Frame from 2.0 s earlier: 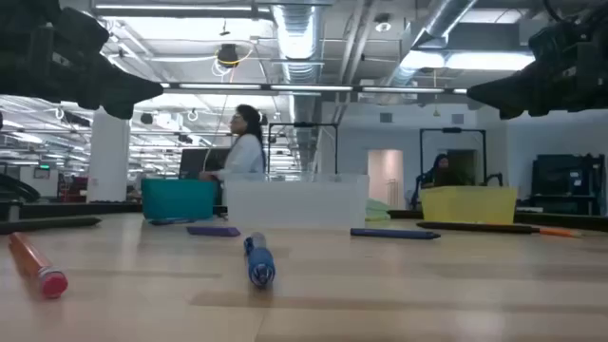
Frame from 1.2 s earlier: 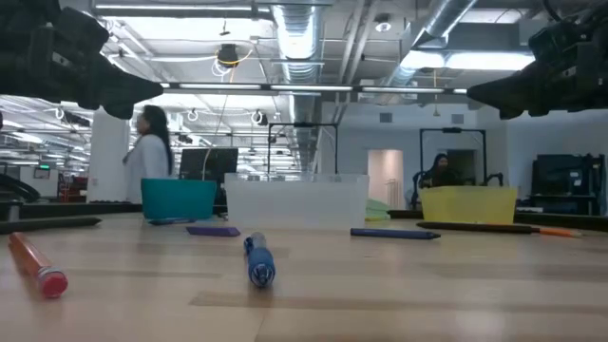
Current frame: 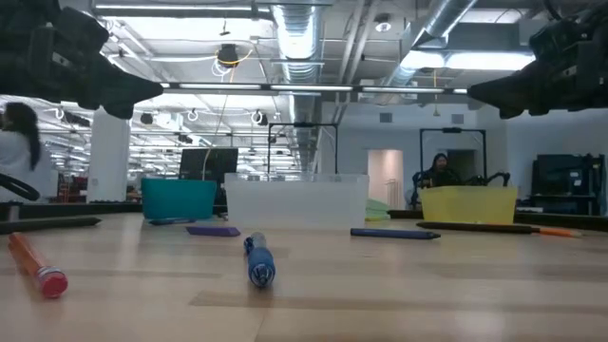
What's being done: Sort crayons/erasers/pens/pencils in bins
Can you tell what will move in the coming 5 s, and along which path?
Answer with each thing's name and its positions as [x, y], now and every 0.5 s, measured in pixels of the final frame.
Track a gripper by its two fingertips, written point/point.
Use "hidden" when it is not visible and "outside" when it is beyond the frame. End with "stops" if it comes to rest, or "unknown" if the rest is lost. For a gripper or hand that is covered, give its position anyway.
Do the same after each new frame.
black pencil: [478, 227] [478, 227] [478, 227] [478, 227] [478, 227] [478, 227] [478, 227] [478, 227] [473, 221] [417, 168] [424, 152]
robot's right gripper: [471, 90]/[469, 92] [478, 36]/[476, 38] [446, 82]/[446, 82] [440, 113]/[440, 113] [439, 173]/[440, 173] [456, 198]/[456, 200] [456, 226]/[456, 225] [455, 233]/[455, 232] [447, 221]/[448, 221] [410, 165]/[411, 166] [421, 154]/[423, 154]

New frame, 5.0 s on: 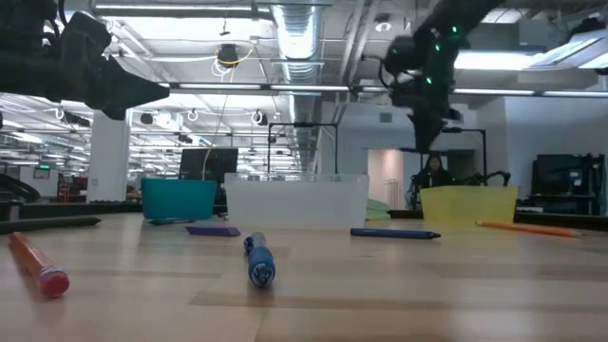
orange pencil with red eraser: [35, 263] [35, 263] [35, 263] [35, 263] [35, 263] [35, 263] [35, 263] [35, 263] [35, 263] [40, 263] [51, 263]
robot's left gripper: [169, 96]/[169, 96] [167, 95]/[167, 95] [167, 95]/[167, 95] [167, 95]/[167, 95] [167, 95]/[167, 95] [168, 95]/[168, 95] [182, 100]/[182, 100] [165, 131]/[165, 131] [97, 182]/[67, 184] [64, 196]/[26, 199] [67, 238]/[31, 246]
robot's right gripper: [421, 154]/[423, 154] [447, 184]/[450, 184] [461, 195]/[465, 195] [459, 215]/[463, 215] [450, 201]/[461, 199] [441, 158]/[441, 158] [409, 135]/[410, 135] [400, 129]/[400, 129] [399, 137]/[399, 137] [399, 127]/[399, 127] [398, 114]/[398, 114]

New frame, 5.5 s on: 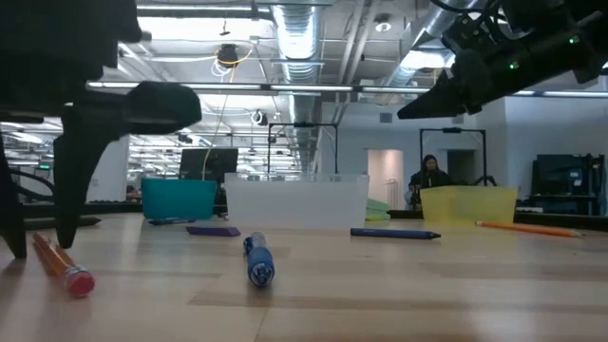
orange pencil with red eraser: [61, 263] [93, 233] [126, 184] [135, 82] [89, 296] hidden hidden hidden hidden [59, 338] [58, 339]
robot's left gripper: [61, 251]/[23, 259] [33, 271]/[28, 272] [100, 180]/[99, 180] [96, 30]/[95, 29] outside outside outside outside outside outside outside
robot's right gripper: [398, 114]/[399, 114] [399, 115]/[399, 115] [399, 115]/[399, 115] [401, 120]/[401, 120] [402, 123]/[402, 123] [405, 124]/[405, 124] [429, 111]/[429, 111] [442, 101]/[442, 101] stops

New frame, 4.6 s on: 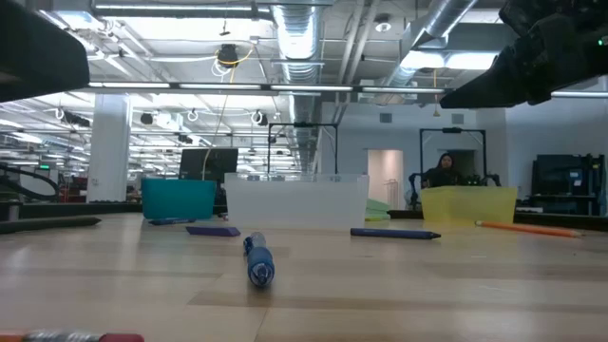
orange pencil with red eraser: [59, 338] [57, 339] hidden [74, 294] [82, 187] hidden hidden hidden hidden hidden hidden
robot's left gripper: outside outside outside outside outside [51, 42]/[50, 42] outside outside outside outside outside

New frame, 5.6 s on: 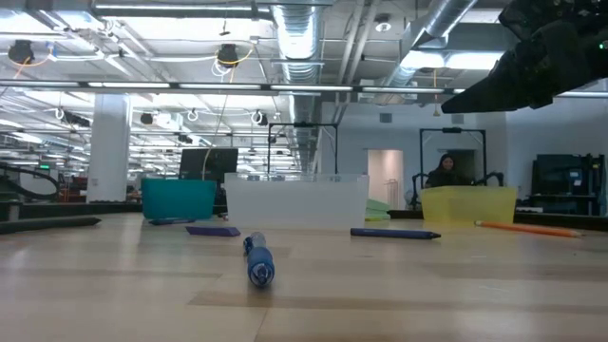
blue pen: [172, 221] [172, 221] [172, 221] [172, 221] [172, 221] [172, 221] [172, 221] [172, 221] [165, 221] [159, 220] [153, 195]
robot's left gripper: outside outside outside outside [67, 43]/[67, 43] [178, 113]/[178, 113] [183, 176]/[183, 176] [182, 208]/[188, 208] [170, 223]/[174, 224] [161, 224]/[161, 224] [158, 196]/[158, 197]
robot's right gripper: [444, 108]/[444, 108] [444, 108]/[444, 108] [444, 108]/[444, 108] [444, 108]/[444, 108] [432, 122]/[432, 122] [395, 114]/[395, 114] [383, 110]/[383, 110] stops

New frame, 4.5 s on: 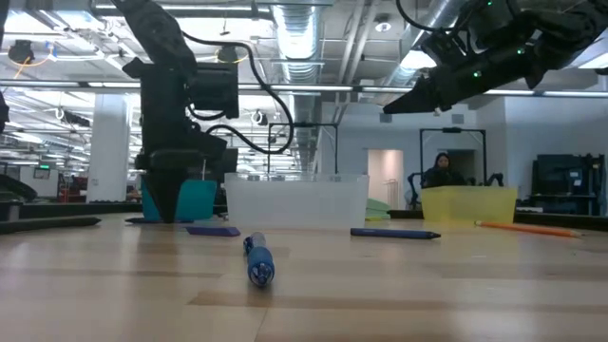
blue pen: [159, 220] [153, 195] [175, 160] [187, 162] [189, 171] [191, 172] [203, 155] [227, 134] [248, 123] [290, 156] hidden
robot's left gripper: [161, 224]/[161, 224] [158, 196]/[158, 197] [182, 147]/[182, 147] [186, 168]/[186, 168] [190, 169]/[191, 169] [194, 170]/[194, 170] [206, 153]/[206, 153] [242, 113]/[242, 113] [255, 119]/[255, 119] [294, 155]/[294, 155] [299, 188]/[299, 188]

